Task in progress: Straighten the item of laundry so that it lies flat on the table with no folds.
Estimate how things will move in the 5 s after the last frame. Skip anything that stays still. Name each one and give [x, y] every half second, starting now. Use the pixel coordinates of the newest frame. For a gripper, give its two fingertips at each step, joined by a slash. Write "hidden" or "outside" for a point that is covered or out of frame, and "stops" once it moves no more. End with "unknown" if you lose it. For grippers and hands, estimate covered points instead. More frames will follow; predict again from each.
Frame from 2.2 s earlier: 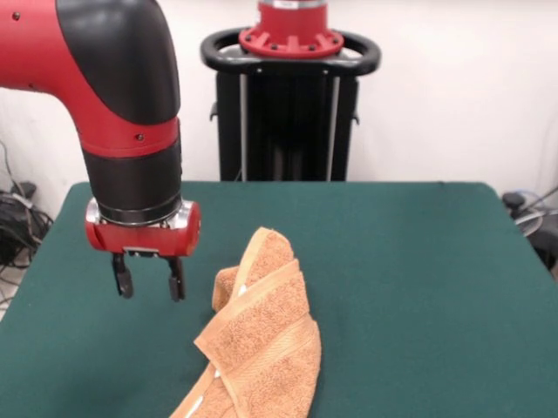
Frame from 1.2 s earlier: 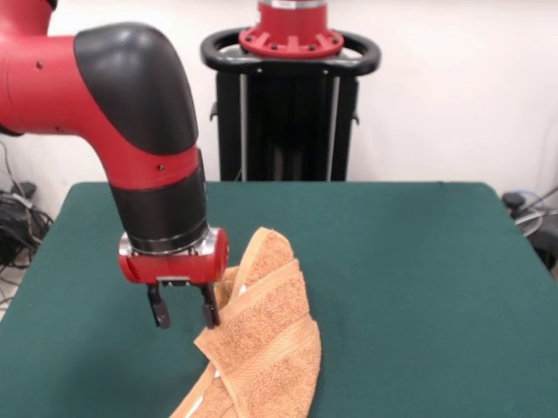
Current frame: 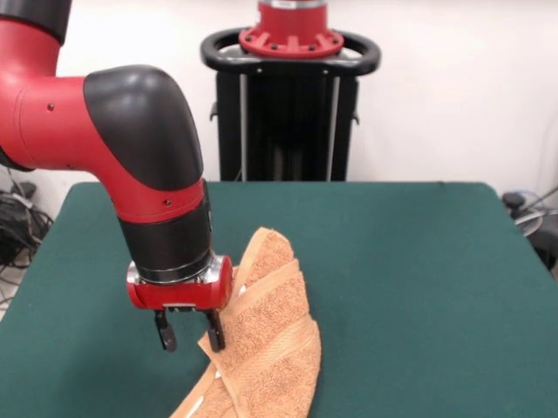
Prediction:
gripper: [216, 346]/[183, 348] [228, 356]/[194, 358] [237, 357]/[202, 359] [237, 357]/[202, 359] [224, 358]/[215, 359] [223, 359]/[223, 359] [226, 363]/[226, 363] [240, 362]/[205, 364] [236, 360]/[201, 362] [234, 374]/[199, 375] [217, 404]/[180, 404]

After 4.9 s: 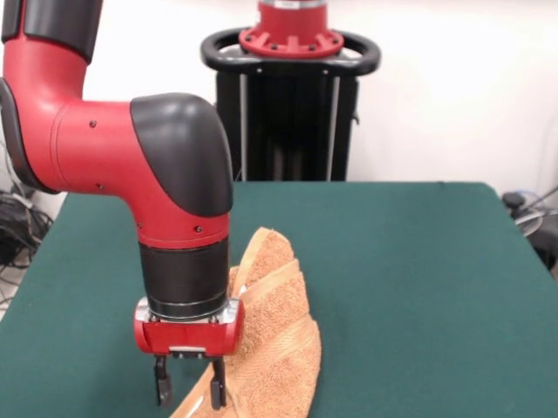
gripper: [216, 406]/[179, 406] [213, 399]/[177, 399] [220, 333]/[188, 333] [196, 326]/[163, 324] [186, 327]/[154, 324] [173, 326]/[140, 323] [160, 324]/[127, 320] [140, 312]/[106, 307] [141, 306]/[107, 301] [168, 315]/[134, 311] [187, 320]/[153, 316]

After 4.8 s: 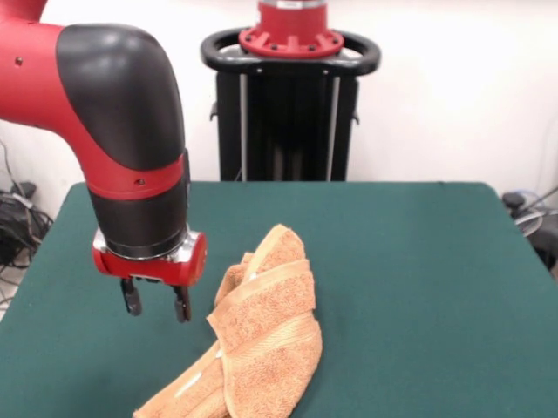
gripper: [181, 317]/[147, 313] [194, 321]/[160, 318] [199, 325]/[165, 322] [199, 330]/[165, 327] [196, 338]/[162, 334] [188, 358]/[153, 354] [200, 375]/[167, 372] [207, 370]/[173, 367] [201, 366]/[168, 364] [168, 353]/[135, 350] [159, 346]/[127, 342]

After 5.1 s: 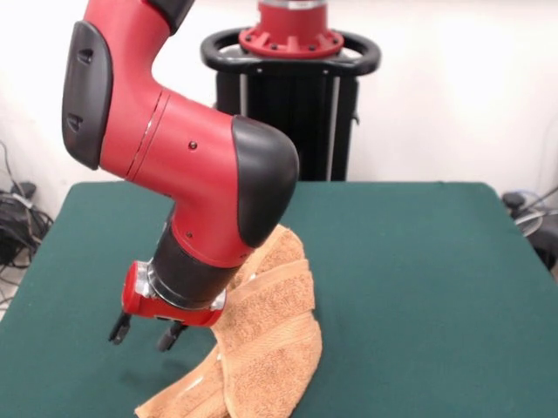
orange towel: [255, 337] [255, 337] [255, 337] [259, 337] [271, 339] [291, 342] [308, 345] [313, 344] [320, 343] stops
gripper: [159, 346]/[127, 342] [157, 346]/[124, 342] [173, 347]/[139, 342] [219, 353]/[187, 350] [255, 365]/[223, 364] [282, 366]/[251, 368] [331, 373]/[299, 379] [358, 376]/[328, 385] [397, 373]/[365, 385] [411, 370]/[379, 383] [424, 365]/[392, 379]

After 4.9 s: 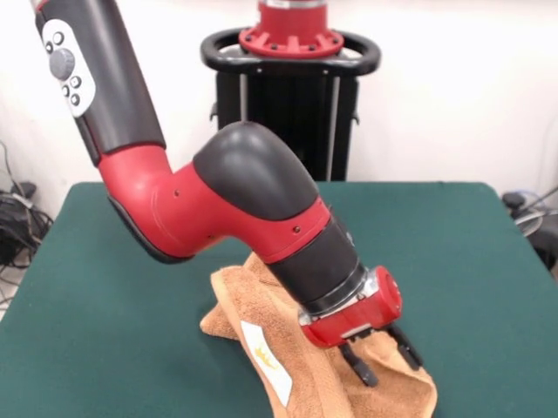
orange towel: [320, 343] [321, 343] [323, 342] [323, 342] [322, 339] [330, 320] [334, 308] [329, 307] [331, 309] [337, 315] [337, 315]
gripper: [420, 367]/[388, 380] [442, 362]/[420, 373] [427, 367]/[427, 367] [424, 367]/[424, 367] [418, 363]/[418, 363] [373, 279]/[373, 279] [355, 220]/[355, 220] [332, 230]/[332, 230] [332, 227]/[332, 227] [323, 167]/[323, 167] outside

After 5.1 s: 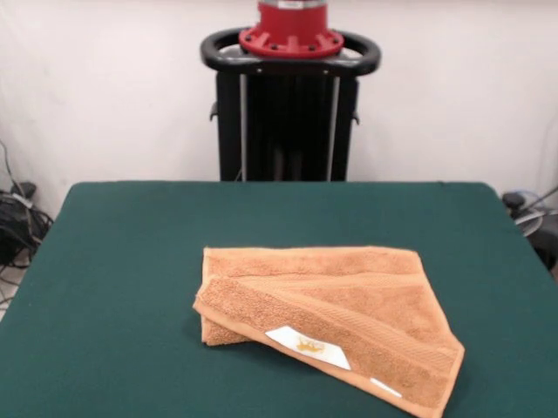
gripper: outside outside [76, 121]/[76, 121] [120, 217]/[120, 217] [145, 231]/[145, 231] [162, 239]/[162, 239] [170, 240]/[170, 240] [112, 268]/[112, 268] [95, 292]/[95, 292] [150, 292]/[150, 292] [186, 237]/[186, 237]

